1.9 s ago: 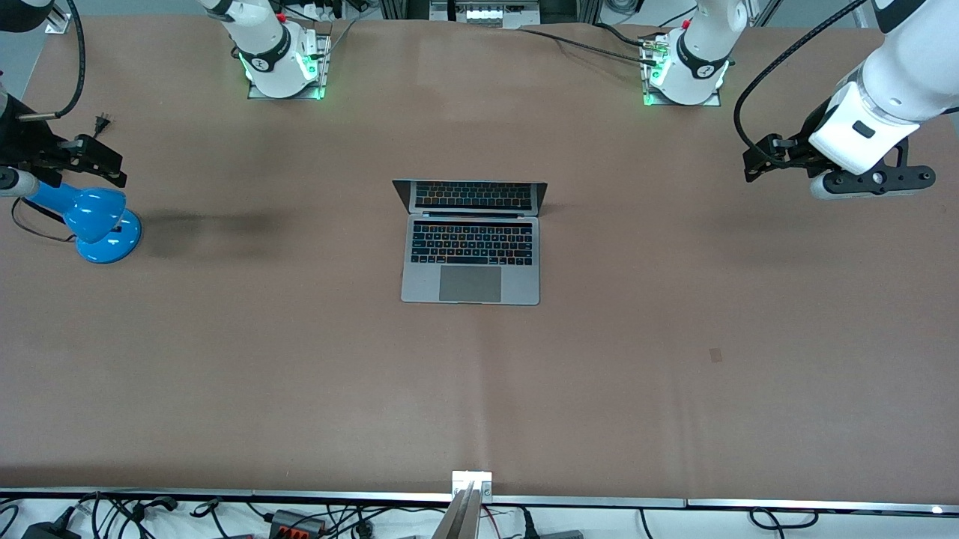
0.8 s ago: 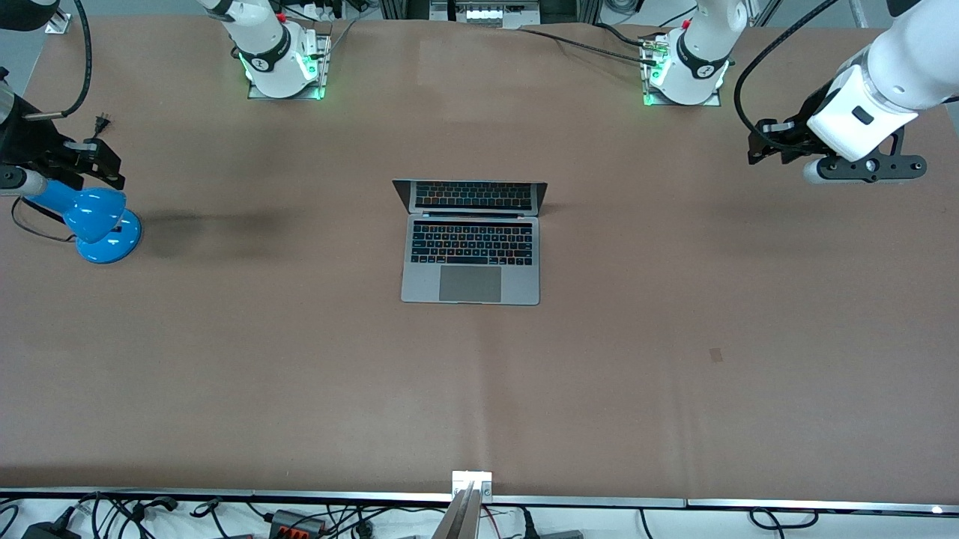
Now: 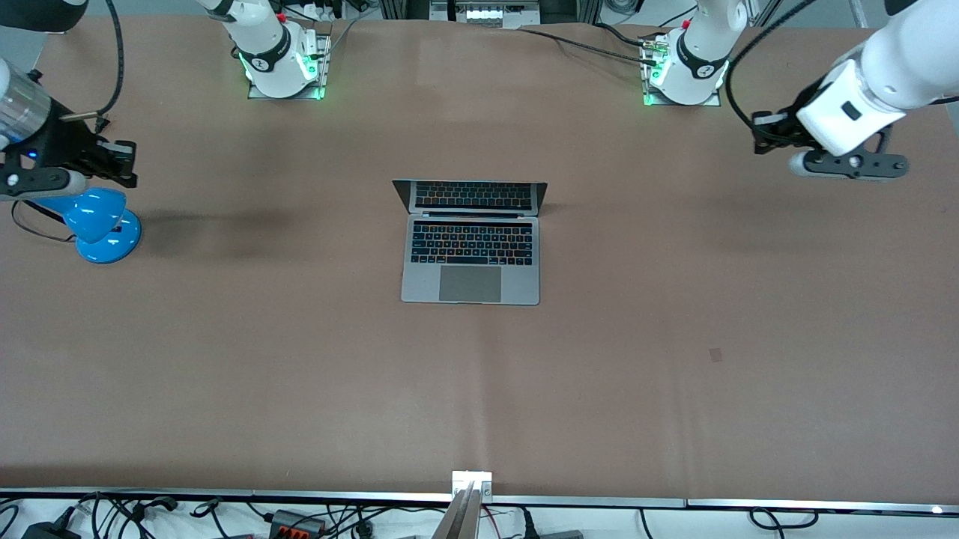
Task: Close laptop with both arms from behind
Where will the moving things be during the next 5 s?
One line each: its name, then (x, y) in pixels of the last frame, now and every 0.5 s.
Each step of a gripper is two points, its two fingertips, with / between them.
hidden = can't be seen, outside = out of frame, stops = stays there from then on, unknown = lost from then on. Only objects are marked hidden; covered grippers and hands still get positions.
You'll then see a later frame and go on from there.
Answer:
robot's left gripper: (755, 149)/(755, 149) (644, 163)/(645, 163) (563, 163)/(563, 163) (550, 178)/(550, 178) (543, 185)/(544, 186) (533, 190)/(533, 190) (528, 197)/(528, 197) (525, 210)/(525, 210) (524, 221)/(525, 221) (527, 239)/(527, 239) (528, 249)/(528, 249)
robot's right gripper: (133, 183)/(134, 183) (206, 189)/(206, 189) (313, 184)/(314, 184) (379, 154)/(380, 154) (388, 160)/(388, 160) (395, 172)/(395, 171) (414, 192)/(415, 192) (421, 213)/(422, 213) (423, 238)/(424, 238) (421, 255)/(421, 255) (418, 270)/(418, 270)

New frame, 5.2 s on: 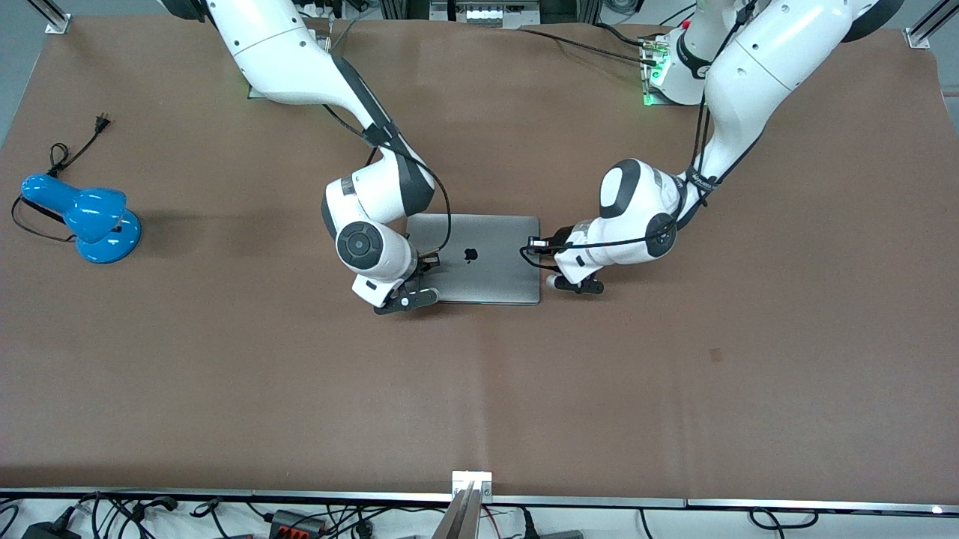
robot's left gripper: (526, 251)/(526, 251) (524, 255)/(524, 255) (526, 259)/(527, 259) (554, 247)/(554, 247) (654, 210)/(656, 210) (771, 175)/(781, 175) (739, 177)/(785, 170) (738, 178)/(793, 174) (747, 171)/(800, 167) (747, 169)/(800, 164) (743, 169)/(796, 160)
robot's right gripper: (417, 272)/(418, 272) (417, 274)/(417, 274) (416, 277)/(417, 277) (384, 280)/(384, 280) (331, 260)/(336, 259) (251, 267)/(291, 266) (129, 269)/(185, 276) (57, 261)/(112, 271) (43, 247)/(100, 254) (62, 217)/(120, 222) (61, 196)/(119, 198)

